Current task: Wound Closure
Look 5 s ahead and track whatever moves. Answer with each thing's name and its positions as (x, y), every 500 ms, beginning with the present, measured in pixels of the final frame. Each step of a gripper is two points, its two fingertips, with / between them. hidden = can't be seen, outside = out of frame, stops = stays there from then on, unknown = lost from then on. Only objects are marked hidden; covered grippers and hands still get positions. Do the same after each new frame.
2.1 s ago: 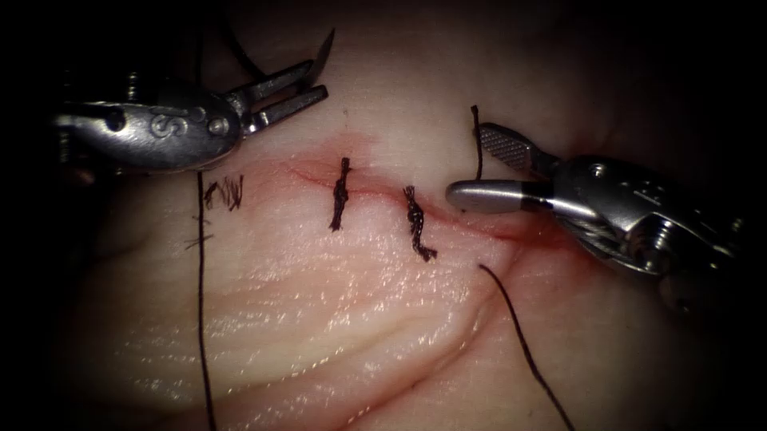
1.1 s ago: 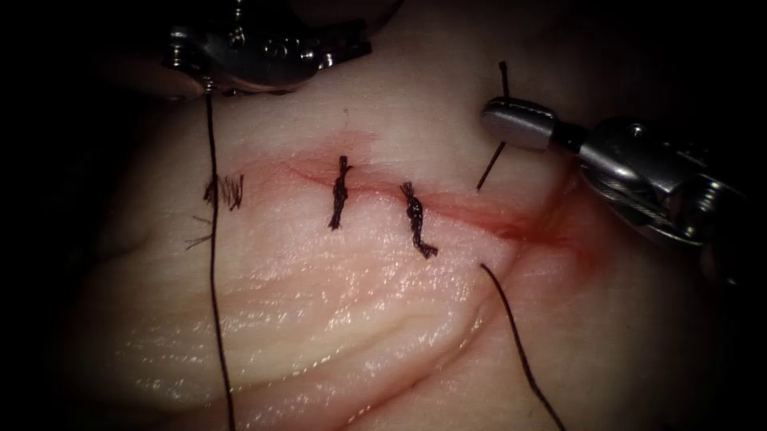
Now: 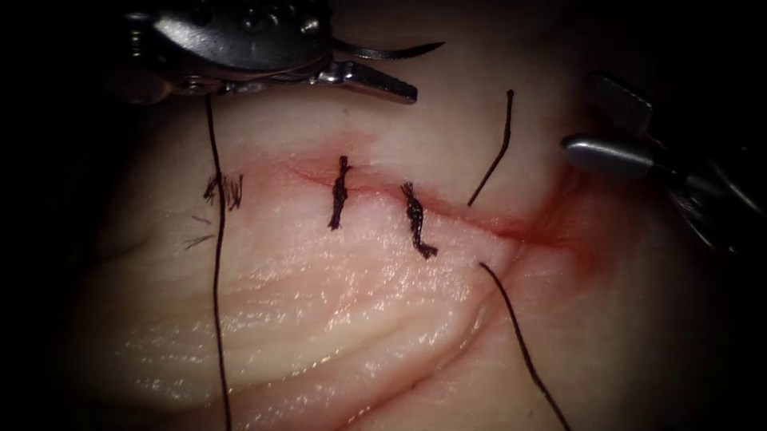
left gripper: (367, 6)/(416, 96) (453, 176)/(458, 297) (492, 267)/(493, 345) (532, 358)/(529, 393) (574, 421)/(567, 425) (606, 374)/(597, 396) (571, 347)/(564, 368) (569, 351)/(555, 389) (586, 314)/(540, 416) (589, 307)/(544, 408) (577, 343)/(540, 420)
right gripper: (590, 79)/(563, 145) (641, 72)/(626, 116) (642, 92)/(620, 150) (644, 111)/(614, 185) (639, 138)/(605, 225) (599, 189)/(573, 287) (506, 223)/(482, 327) (435, 230)/(422, 317) (435, 234)/(434, 251) (422, 178)/(422, 195) (417, 158)/(417, 175)

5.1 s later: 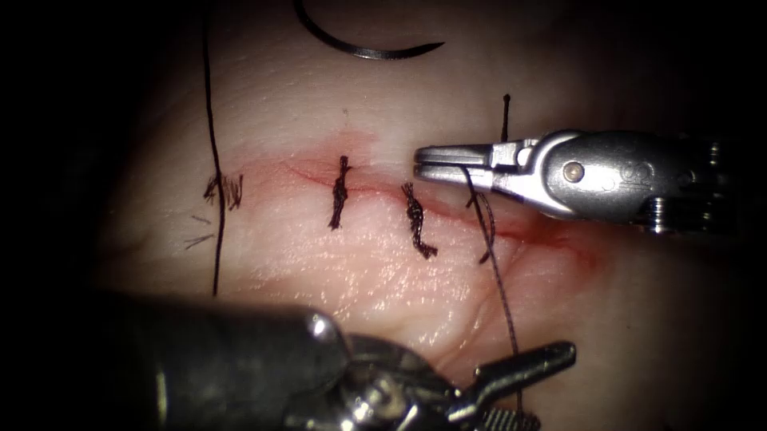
long black suture thread: (348, 235) (345, 235) (321, 239) (310, 241) (330, 235) (340, 231) (341, 231) (343, 230) (348, 227) (355, 222) (344, 227)
left gripper: (574, 351)/(539, 423) (539, 385)/(533, 407) (380, 360)/(379, 385) (315, 371)/(316, 399) (395, 341)/(395, 368) (419, 311)/(418, 341) (430, 291)/(426, 347) (441, 272)/(435, 352) (457, 274)/(448, 362) (492, 311)/(480, 376) (417, 324)/(412, 361)
right gripper: (416, 154)/(416, 171) (417, 158)/(416, 175) (458, 213)/(458, 230) (536, 215)/(520, 318) (524, 194)/(499, 299) (502, 157)/(466, 263) (463, 179)/(441, 252) (425, 201)/(415, 242) (408, 185)/(407, 205) (414, 139)/(413, 158) (442, 166)/(440, 184)

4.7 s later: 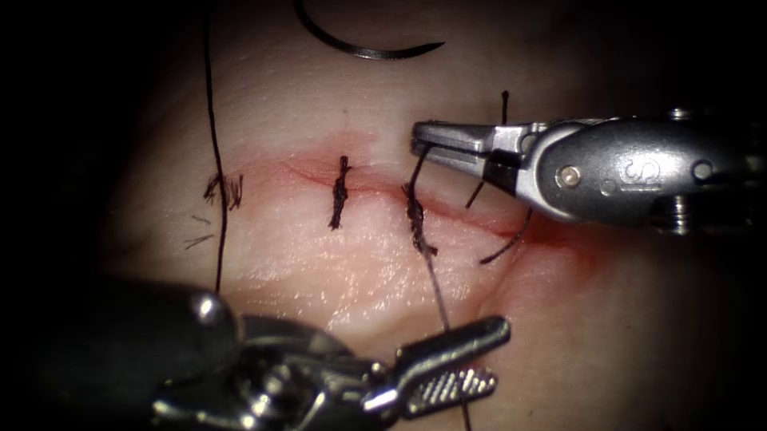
long black suture thread: (356, 220) (336, 231) (328, 224) (330, 231) (330, 231) (349, 224) (366, 218) (366, 219) (363, 222) (364, 229) (365, 235)
left gripper: (508, 326)/(495, 382) (356, 323)/(357, 347) (292, 284)/(295, 309) (296, 363)/(298, 384) (331, 233)/(332, 256) (395, 255)/(395, 274) (459, 281)/(457, 299) (449, 199)/(448, 222) (426, 110)/(426, 137) (425, 128)/(425, 152) (424, 145)/(423, 167)
right gripper: (413, 128)/(412, 146) (460, 192)/(458, 210) (558, 205)/(536, 315) (476, 113)/(476, 131) (379, 220)/(383, 237) (396, 150)/(397, 217) (409, 89)/(405, 195) (405, 118)/(395, 218) (403, 157)/(393, 253) (409, 186)/(414, 277) (416, 215)/(436, 301)

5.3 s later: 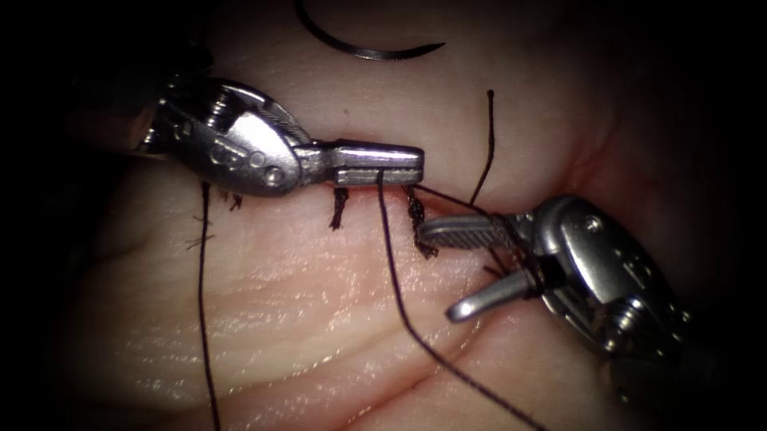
long black suture thread: (366, 239) (362, 237) (362, 235) (372, 236) (378, 241) (378, 241) (374, 239) (366, 243) (364, 241) (359, 229) (349, 212)
left gripper: (423, 156)/(422, 176) (426, 214)/(423, 233) (437, 264)/(434, 281) (484, 277)/(481, 292) (515, 303)/(511, 320) (519, 304)/(513, 322) (502, 296)/(497, 314) (464, 232)/(460, 252) (407, 141)/(403, 163) outside outside
right gripper: (419, 232)/(449, 315) (451, 177)/(462, 251) (478, 135)/(473, 199) (489, 148)/(477, 193) (496, 145)/(473, 211) (484, 148)/(460, 212) (464, 166)/(460, 180) (465, 201)/(462, 213) (483, 232)/(478, 243) (488, 263)/(481, 274) (483, 285)/(472, 296)

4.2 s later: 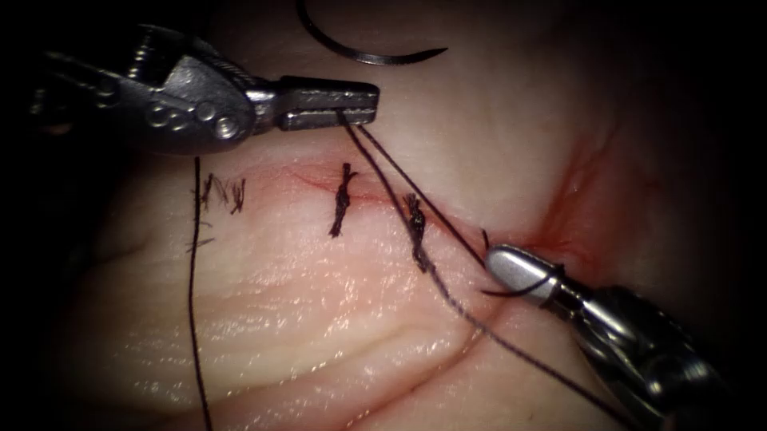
long black suture thread: (366, 239) (355, 222) (344, 205) (337, 191) (333, 186) (335, 190) (353, 201) (370, 211) (342, 201) (328, 202) (341, 209)
left gripper: (379, 92)/(374, 116) outside outside outside outside outside outside outside outside (454, 20)/(455, 49) (452, 120)/(451, 147)
right gripper: (491, 250)/(487, 261) (486, 272)/(477, 283) (480, 294)/(468, 304) (481, 289)/(467, 301) (477, 264)/(462, 278) (466, 272)/(443, 295) (477, 287)/(439, 329) (488, 303)/(434, 363) (513, 321)/(483, 359) (522, 270)/(516, 288) (470, 183)/(467, 199)

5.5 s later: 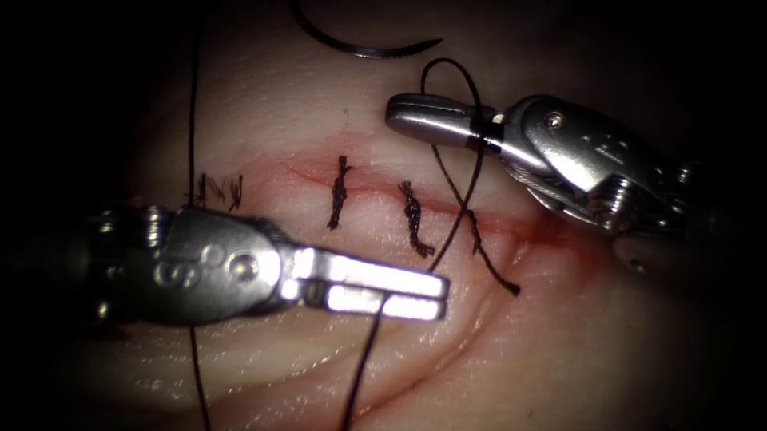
long black suture thread: (350, 211) (383, 213) (406, 219) (410, 227) (410, 226) (407, 230) (405, 234) (405, 237) (403, 243) (378, 250) (345, 251)
left gripper: (448, 287)/(445, 311) (424, 196)/(421, 215) (435, 154)/(433, 172) (459, 132)/(459, 150) (457, 135)/(455, 153) (448, 139)/(448, 157) (442, 145)/(442, 163) (438, 153)/(438, 171) (435, 169)/(434, 187) (433, 240)/(431, 258) (434, 323)/(431, 342)
right gripper: (389, 102)/(387, 117) (424, 104)/(428, 121) (459, 204)/(467, 220) (440, 260)/(494, 340) (451, 224)/(505, 300) (461, 246)/(514, 318) (471, 262)/(514, 320) (478, 268)/(500, 298) (482, 272)/(491, 284) (480, 265)/(488, 278) (477, 255)/(485, 268)

